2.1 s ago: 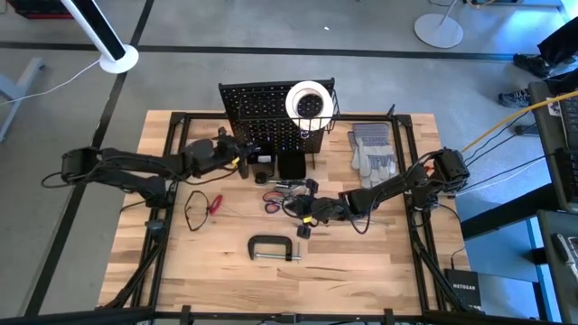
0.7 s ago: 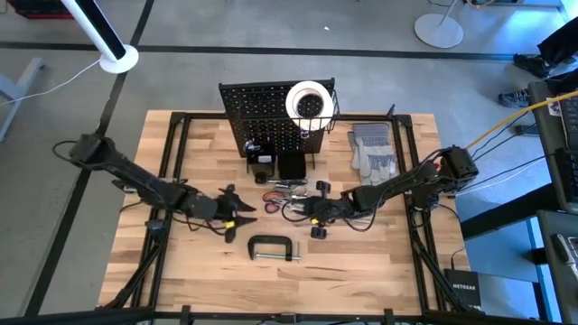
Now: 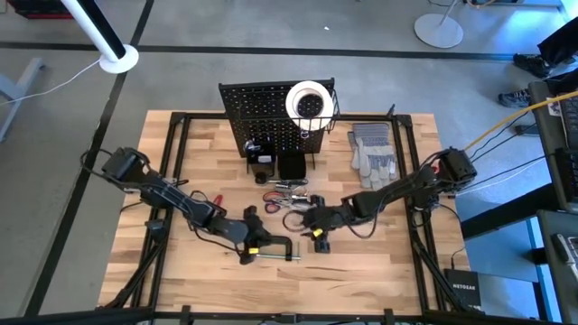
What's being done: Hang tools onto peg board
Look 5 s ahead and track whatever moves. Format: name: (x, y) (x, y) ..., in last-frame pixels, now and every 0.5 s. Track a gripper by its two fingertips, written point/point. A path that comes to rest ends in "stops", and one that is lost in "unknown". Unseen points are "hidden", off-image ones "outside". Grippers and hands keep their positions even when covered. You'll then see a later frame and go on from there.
black C-clamp: (273, 247) (273, 247) (273, 247) (273, 247) (273, 247) (272, 246) (272, 245) (273, 242) (274, 239) stops
robot's right gripper: (302, 236)/(301, 226) (309, 242)/(309, 231) (308, 240)/(308, 229) (307, 240)/(308, 229) (307, 239)/(307, 228) (307, 239)/(307, 228) (312, 240)/(311, 229) (309, 247)/(308, 236) (303, 249)/(301, 239) (298, 247)/(296, 238) (298, 240)/(297, 237)

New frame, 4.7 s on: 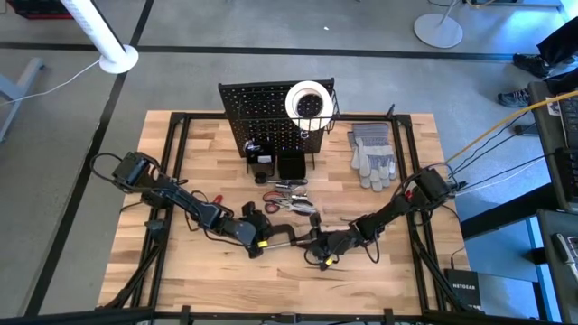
black C-clamp: (275, 237) (275, 236) (278, 227) (275, 226) (275, 224) (270, 216) (266, 209) (256, 138) (266, 90) (271, 83) (269, 89)
robot's left gripper: (271, 228)/(273, 234) (271, 227)/(273, 237) (271, 237)/(270, 247) (275, 228)/(275, 237) (280, 228)/(280, 231) (271, 230)/(271, 232) (264, 205)/(264, 207) (250, 128)/(251, 131) (258, 72)/(259, 75) (262, 71)/(263, 73) (268, 84)/(269, 86)
robot's right gripper: (298, 243)/(297, 239) (298, 240)/(297, 237) (298, 235)/(298, 232) (296, 234)/(296, 232) (296, 234)/(296, 231) (305, 248)/(304, 234) (311, 243)/(311, 228) (306, 245)/(307, 230) stops

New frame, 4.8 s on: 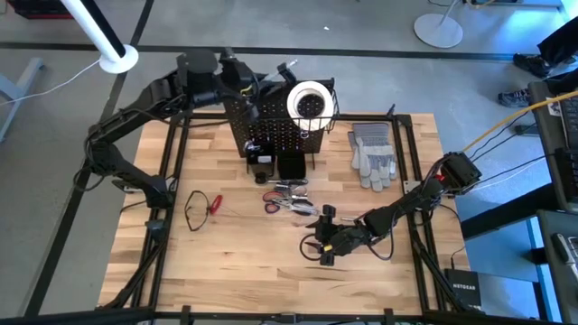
robot's left gripper: (267, 78)/(268, 80) (266, 86)/(267, 89) (264, 87)/(267, 94) (255, 77)/(260, 88) (235, 116)/(237, 127) (236, 197)/(235, 204) (259, 217)/(258, 229) (266, 211)/(268, 224) (271, 217)/(272, 229) (268, 212)/(271, 223) (267, 210)/(270, 222)
robot's right gripper: (305, 242)/(306, 228) (305, 242)/(306, 228) (305, 242)/(306, 228) (305, 243)/(306, 228) (305, 243)/(306, 228) (306, 244)/(306, 230) (307, 248)/(306, 233) (302, 221)/(304, 207) (308, 220)/(309, 207) (315, 218)/(317, 205) (315, 217)/(317, 204)

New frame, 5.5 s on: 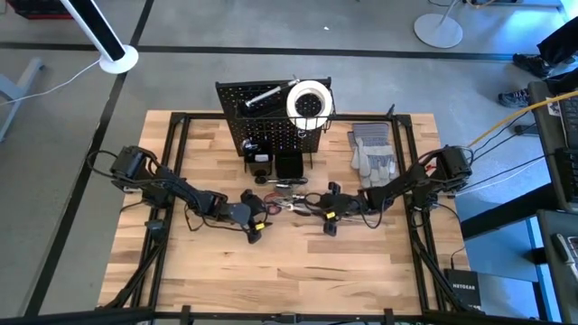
robot's right gripper: (315, 214)/(316, 208) (317, 212)/(317, 211) (318, 214)/(319, 211) (316, 217)/(316, 208) (312, 211)/(313, 203) (311, 204)/(311, 203) (313, 204)/(313, 204) (303, 214)/(303, 208) (294, 226)/(294, 218) (295, 220)/(296, 212) (296, 217)/(296, 215)

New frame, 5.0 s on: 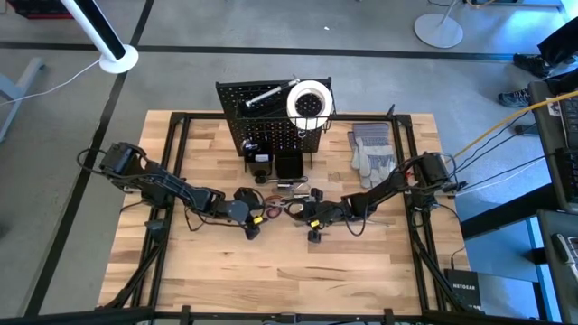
black-handled pliers: (293, 206) (288, 201) (277, 196) (274, 192) (272, 189) (263, 183) (243, 169) (230, 155) (248, 146) (251, 148) (252, 149)
robot's left gripper: (264, 209)/(268, 220) (261, 211)/(267, 219) (263, 196)/(267, 199) (264, 182)/(268, 184) (265, 181)/(267, 182) (266, 181)/(266, 181) (242, 186)/(243, 187) (226, 146)/(226, 148) (246, 140)/(247, 141) (256, 149)/(256, 150) (245, 144)/(250, 153)
robot's right gripper: (296, 217)/(296, 215) (294, 215)/(294, 213) (289, 209)/(290, 206) (282, 208)/(282, 205) (281, 203)/(282, 201) (279, 210)/(281, 202) (296, 225)/(295, 215) stops

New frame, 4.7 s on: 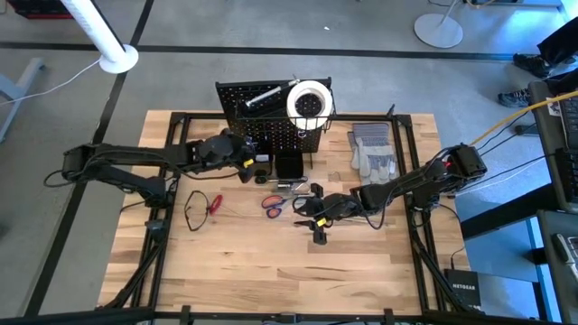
red and blue scissors: (283, 204) (283, 204) (283, 204) (283, 204) (283, 204) (282, 204) (279, 214) (275, 223) stops
robot's left gripper: (255, 149)/(257, 153) (236, 163)/(239, 173) (242, 212)/(242, 221) (257, 218)/(259, 227) (271, 209)/(273, 218) (270, 205)/(274, 213) (263, 225)/(266, 234) (261, 222)/(262, 232) (261, 225)/(263, 234) (255, 220)/(258, 230) (262, 216)/(264, 226)
robot's right gripper: (295, 223)/(294, 213) (301, 225)/(301, 215) (307, 236)/(306, 226) (305, 229)/(305, 215) (296, 220)/(297, 206) (294, 218)/(295, 205) (305, 224)/(305, 211) (298, 237)/(295, 223) stops

